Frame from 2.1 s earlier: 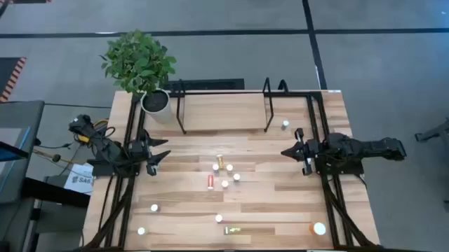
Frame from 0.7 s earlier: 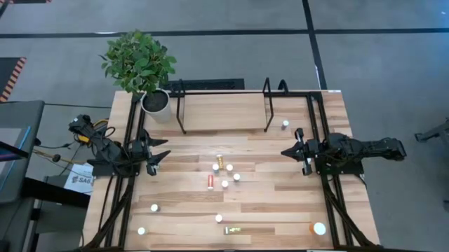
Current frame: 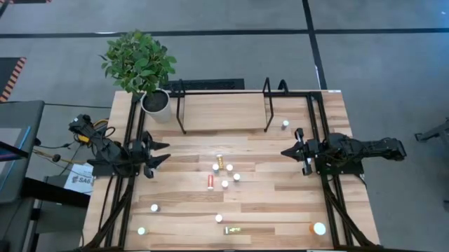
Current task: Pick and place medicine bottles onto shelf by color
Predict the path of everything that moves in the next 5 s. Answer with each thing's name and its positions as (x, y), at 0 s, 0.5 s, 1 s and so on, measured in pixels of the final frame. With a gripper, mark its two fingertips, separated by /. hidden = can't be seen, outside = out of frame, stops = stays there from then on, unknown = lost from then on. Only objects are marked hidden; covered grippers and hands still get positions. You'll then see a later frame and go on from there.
robot's left gripper: (170, 146)/(171, 155) (171, 151)/(169, 157) (168, 146)/(164, 150) (160, 138)/(155, 144) (167, 134)/(166, 143) (185, 149)/(187, 157) (183, 166)/(187, 174) (166, 156)/(170, 166) (155, 153)/(161, 163) (151, 160)/(160, 167) (152, 161)/(160, 168)

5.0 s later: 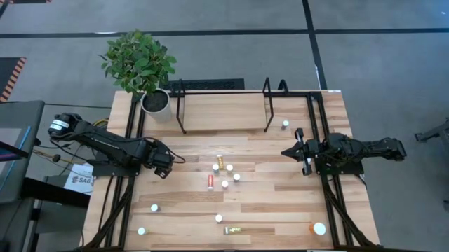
robot's left gripper: (152, 161)/(160, 168) (154, 163)/(158, 166) (171, 163)/(175, 166) (201, 153)/(204, 156) (210, 134)/(212, 138) (204, 112)/(206, 115) (198, 102)/(200, 105) (196, 99)/(196, 103) (196, 102)/(196, 106) stops

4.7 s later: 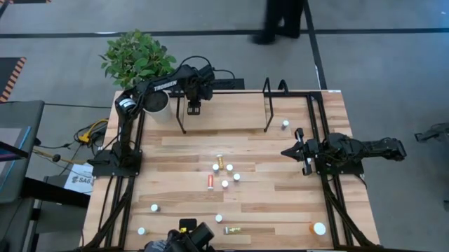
robot's left gripper: (196, 101)/(196, 107) (195, 99)/(195, 106) (197, 99)/(196, 107) (202, 90)/(201, 98) (220, 110)/(220, 118) (220, 144)/(219, 153) (207, 161)/(206, 170) (212, 162)/(211, 171) (216, 163)/(216, 171) stops

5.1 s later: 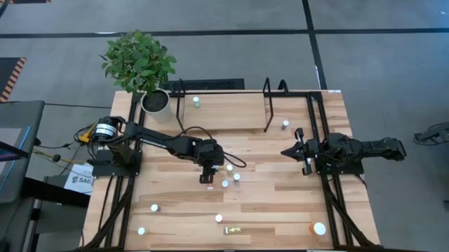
robot's left gripper: (218, 162)/(217, 170) (218, 160)/(217, 168) (218, 162)/(217, 167) (219, 160)/(219, 165) (218, 135)/(218, 139) (209, 111)/(211, 115) (206, 97)/(208, 101) (208, 94)/(210, 98) (209, 94)/(211, 98) (212, 93)/(214, 97) (208, 94)/(210, 98)

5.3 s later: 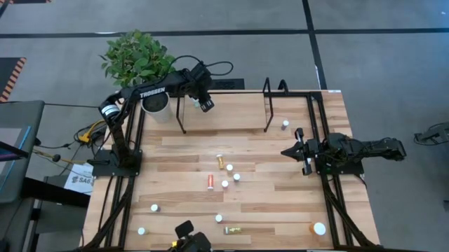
robot's left gripper: (206, 95)/(209, 99) (207, 98)/(209, 102) (205, 97)/(207, 101) (205, 97)/(208, 101) (207, 92)/(211, 98) (216, 87)/(219, 94) (231, 104)/(235, 111) (229, 134)/(235, 141) (217, 150)/(224, 153) (216, 157)/(224, 159) (218, 160)/(226, 161)

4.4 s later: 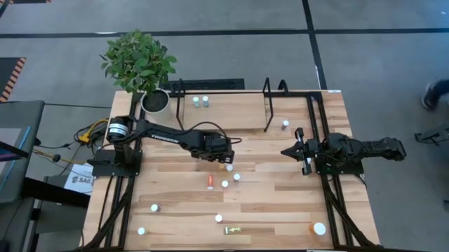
yellow bottle with white cap: (220, 162) (220, 162) (220, 162) (221, 160) hidden (241, 120) (246, 112) (247, 113) (242, 116) (240, 117) (239, 119)
robot's left gripper: (216, 157)/(224, 158) (218, 160)/(226, 161) (218, 159)/(224, 160) (224, 154)/(227, 156) (234, 134)/(237, 137) (240, 116)/(243, 119) (247, 108)/(250, 110) (248, 112)/(250, 115) (242, 114)/(244, 118) stops

